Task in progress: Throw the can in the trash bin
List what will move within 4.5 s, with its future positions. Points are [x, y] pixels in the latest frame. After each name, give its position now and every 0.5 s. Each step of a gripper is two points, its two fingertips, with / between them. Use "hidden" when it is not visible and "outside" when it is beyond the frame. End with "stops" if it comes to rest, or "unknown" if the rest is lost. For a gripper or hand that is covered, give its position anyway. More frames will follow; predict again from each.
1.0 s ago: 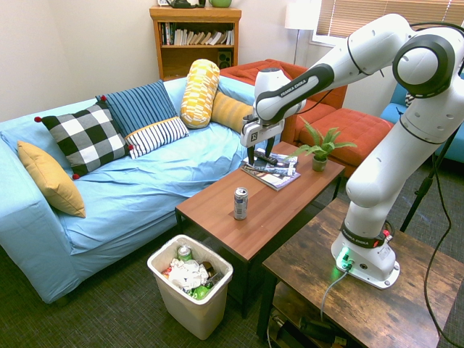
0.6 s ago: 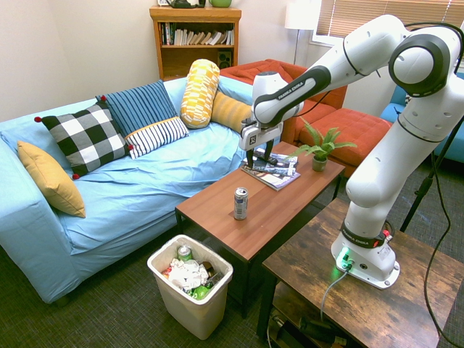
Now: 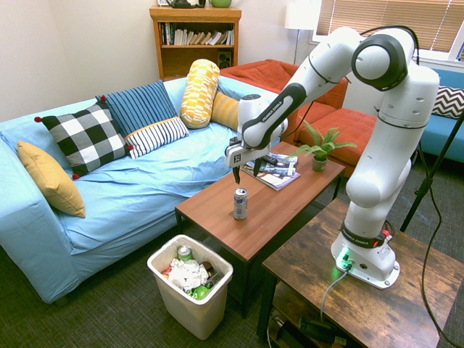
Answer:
silver drink can: [241, 204] [241, 204] [241, 204] [243, 203] [245, 202] [226, 219] [207, 236] [189, 253] [182, 260] [175, 268]
robot gripper: [238, 183]/[255, 176] [233, 199]/[250, 192] [231, 209]/[248, 202] [235, 207]/[249, 200] [239, 206]/[250, 199] [221, 224]/[231, 217] [202, 241]/[212, 234] [184, 258]/[194, 251] [179, 256]/[192, 247] [173, 254]/[191, 243]

